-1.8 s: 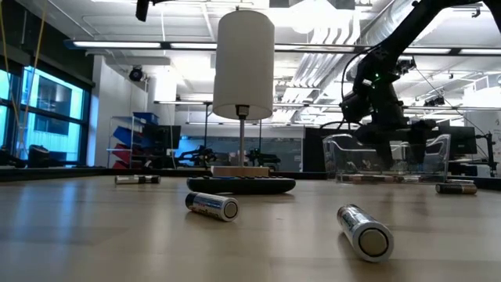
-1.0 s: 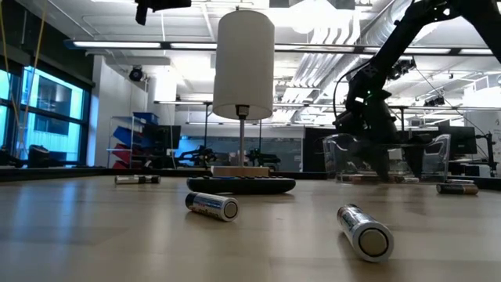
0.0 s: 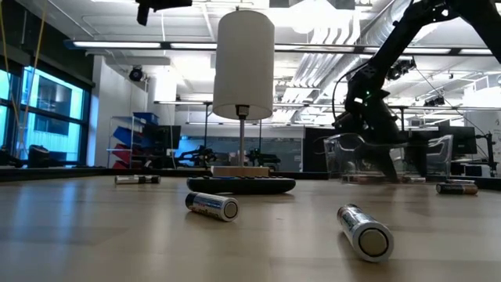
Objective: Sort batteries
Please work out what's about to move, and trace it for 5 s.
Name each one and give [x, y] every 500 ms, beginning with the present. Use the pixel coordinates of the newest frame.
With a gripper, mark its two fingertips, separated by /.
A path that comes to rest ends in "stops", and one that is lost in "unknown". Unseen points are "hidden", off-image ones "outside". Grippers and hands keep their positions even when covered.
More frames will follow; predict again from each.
robot's right gripper: [397, 186]/[424, 179] [381, 181]/[411, 184] [405, 178]/[434, 173] [405, 191]/[440, 189] [407, 195]/[426, 194] [406, 182]/[406, 182] [409, 152]/[409, 152] [407, 163]/[412, 163] [414, 175]/[412, 174] [417, 189]/[415, 185] [417, 188]/[414, 184]

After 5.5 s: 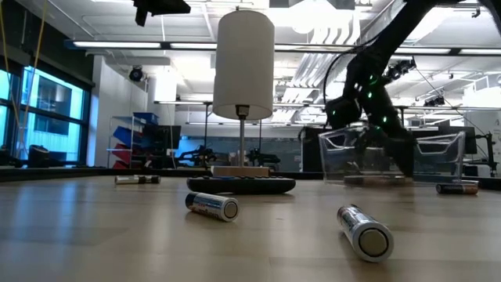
silver and black battery: [401, 181] [406, 181] [413, 180] [418, 180] [416, 181] [380, 141] [336, 90] [233, 32] hidden hidden hidden
copper and black battery: [361, 180] [363, 181] [368, 179] [375, 177] stops
copper and black battery: [384, 181] [387, 181] [392, 179] [397, 178] [399, 180] [401, 181] stops
robot's left gripper: [188, 9]/[188, 9] [187, 14]/[187, 14] [187, 14]/[187, 14] [187, 14]/[187, 14] [186, 15]/[186, 15] [186, 15]/[186, 15] [187, 10]/[187, 9] outside outside outside outside
robot's right gripper: [413, 178]/[412, 178] [410, 162]/[410, 162] [431, 185]/[444, 181] [417, 191]/[429, 190] [419, 191]/[422, 191] [402, 149]/[405, 149] [342, 93]/[344, 95] [236, 35]/[235, 41] outside outside outside/[237, 41]

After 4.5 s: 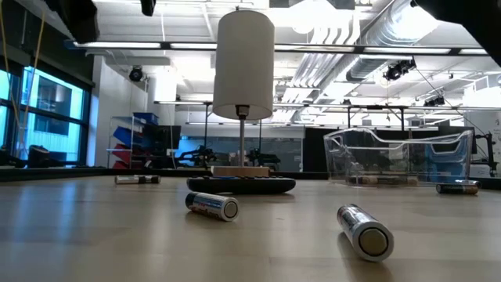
silver and black battery: [365, 232] [365, 232] [365, 232] [354, 233] [343, 228] [330, 204] hidden hidden hidden hidden hidden
robot's left gripper: outside outside outside outside outside outside outside outside outside outside [174, 3]/[174, 3]
robot's right gripper: outside outside/[237, 41] [400, 52]/[421, 98] [334, 146]/[399, 157] [324, 250]/[391, 251] [337, 200]/[347, 200] [65, 20]/[73, 28] outside outside outside/[301, 17] outside

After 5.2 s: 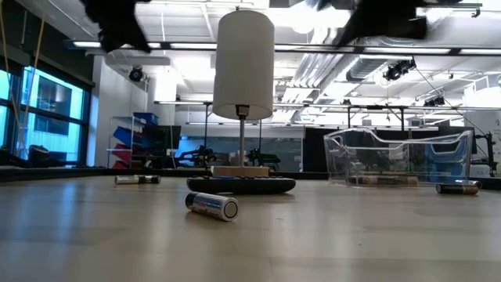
silver and black battery: [130, 179] [130, 179] [130, 179] [130, 181] [175, 112] hidden hidden [374, 182] stops
robot's left gripper: [149, 52]/[149, 52] [125, 132]/[126, 132] [121, 162]/[128, 165] [117, 186]/[119, 187] [149, 122]/[149, 120] [329, 54]/[331, 52] [332, 93]/[342, 84] [258, 44]/[264, 34] [259, 56]/[267, 42] outside outside
robot's right gripper: [321, 16]/[337, 49] [237, 5]/[243, 29] [313, 23]/[314, 37] [304, 37]/[309, 49] [389, 8]/[389, 19] outside outside outside [390, 50]/[402, 54] [375, 141]/[387, 146] [366, 174]/[371, 177]

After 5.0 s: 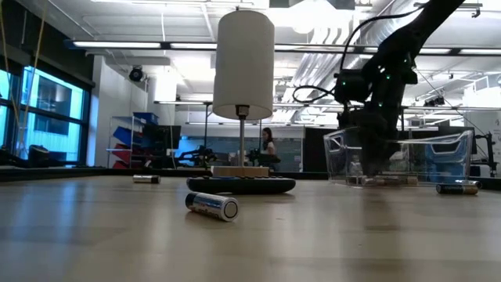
clear plastic bin: [398, 158] [389, 157] [380, 159] stops
silver and black battery: [376, 182] [377, 182] [348, 179] [347, 179] [346, 179] [344, 178] stops
copper and black battery: [376, 180] [360, 180] [364, 179] [365, 179] [368, 179] stops
copper and black battery: [403, 181] [402, 182] [390, 179] [391, 179] [393, 179] stops
robot's left gripper: outside outside outside [220, 1]/outside [213, 7]/outside [213, 8]/outside outside outside outside outside outside
robot's right gripper: [366, 174]/[371, 177] [378, 189]/[375, 192] [338, 154]/[342, 157] [339, 159]/[341, 161] [344, 186]/[340, 186] [347, 191]/[346, 191] [341, 152]/[341, 153] [305, 76]/[305, 76] [274, 50]/[274, 51] [332, 101]/[334, 102] [336, 142]/[333, 145]

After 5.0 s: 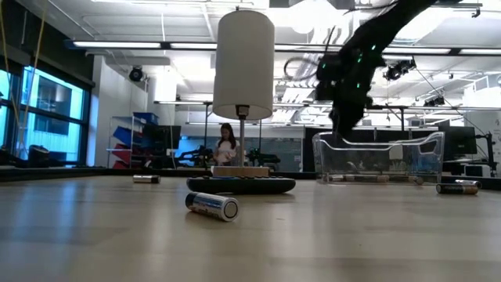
silver and black battery: [341, 178] [336, 179] [334, 179] [331, 179] [329, 179] [337, 165] [328, 121] hidden hidden hidden hidden
copper and black battery: [372, 179] [368, 179] [365, 179] [359, 179] stops
copper and black battery: [395, 179] [395, 179] [393, 179] [385, 180] [380, 181] [383, 180] stops
robot's left gripper: outside outside outside [205, 0]/outside [205, 0]/outside outside outside outside outside outside outside
robot's right gripper: [336, 142]/[333, 145] [341, 179]/[335, 179] [338, 182]/[333, 182] [339, 189]/[337, 188] [333, 191]/[332, 191] [334, 167]/[334, 167] [342, 131]/[342, 131] [267, 54]/[266, 56] outside outside outside

